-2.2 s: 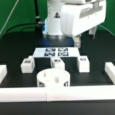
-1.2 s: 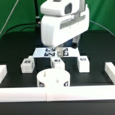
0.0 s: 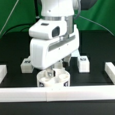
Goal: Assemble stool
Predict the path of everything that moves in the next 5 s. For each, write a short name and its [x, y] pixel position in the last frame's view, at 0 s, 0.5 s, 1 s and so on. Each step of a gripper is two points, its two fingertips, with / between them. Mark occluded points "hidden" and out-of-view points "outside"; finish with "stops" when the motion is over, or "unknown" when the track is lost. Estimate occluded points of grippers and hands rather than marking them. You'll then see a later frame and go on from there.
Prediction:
round white stool seat: [54, 79] [53, 79] [52, 80] [52, 81] [57, 81] [66, 81] [87, 81] [98, 80] stops
gripper: [53, 77]/[64, 69] [57, 77]/[65, 71] [61, 74]/[62, 73] [61, 73]/[62, 73] [61, 73]/[62, 73] [76, 73]/[77, 72] [99, 71]/[99, 70] [106, 72]/[107, 72] [104, 73]/[106, 71] [99, 76]/[107, 69] [98, 77]/[108, 68]

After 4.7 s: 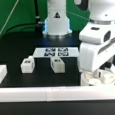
gripper: [98, 77]/[108, 68] [98, 77]/[108, 68] [89, 65]/[100, 58] [86, 64]/[103, 59] [80, 64]/[100, 62] [78, 63]/[97, 61] [77, 62]/[96, 60] [77, 63]/[96, 61] [74, 65]/[92, 63] [78, 64]/[89, 64] [79, 64]/[88, 64]

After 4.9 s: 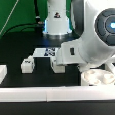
white stool leg: [84, 64] [86, 56] [89, 48] [92, 45] [95, 48] [99, 50] [103, 53] [99, 58] [98, 63] [100, 65] [99, 67]
gripper: [79, 64]/[88, 64] [81, 54]/[91, 53] [83, 48]/[94, 46] [86, 41]/[98, 39] [86, 44]/[99, 42] [96, 48]/[108, 46] [98, 48]/[109, 47] [92, 52]/[103, 51] [91, 58]/[103, 57] [94, 60]/[105, 59] [93, 62]/[104, 60]

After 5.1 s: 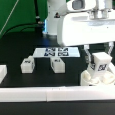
white stool leg: [99, 67] [99, 70] [99, 72] [99, 72] [99, 72] [99, 72] [99, 72] [100, 72] [103, 72] [107, 72] [105, 71]
gripper: [93, 62]/[104, 61] [92, 67]/[103, 65] [93, 68]/[104, 66] [88, 68]/[108, 66] [87, 69]/[108, 65] [86, 68]/[108, 63] [89, 72]/[111, 66] [95, 72]/[108, 69] [97, 72]/[110, 71] [102, 70]/[113, 73] [102, 69]/[110, 73]

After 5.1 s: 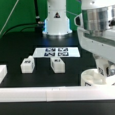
gripper: [103, 69]/[110, 73] [107, 68]/[107, 73] [108, 64]/[112, 72] [106, 57]/outside [105, 52]/outside [103, 54]/outside [102, 60]/outside [101, 67]/[110, 58] [103, 69]/[108, 64] [102, 69]/[111, 65] [100, 68]/[113, 66]

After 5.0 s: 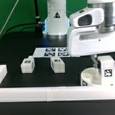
round white stool seat: [98, 78] [98, 78] [98, 79] [98, 80] [98, 79] [96, 75] [95, 77] [94, 78] stops
white stool leg: [106, 71] [106, 71] [107, 71] [108, 71] [110, 71] [111, 71] [108, 68] stops
gripper: [100, 68]/[113, 66] [101, 67]/[114, 67] [104, 66]/[114, 69] [108, 66]/[112, 69] [111, 65]/[112, 70] outside/[114, 69] outside/[114, 69] outside/[111, 71] outside/[111, 57] outside/[111, 58] [94, 51]/[100, 53]

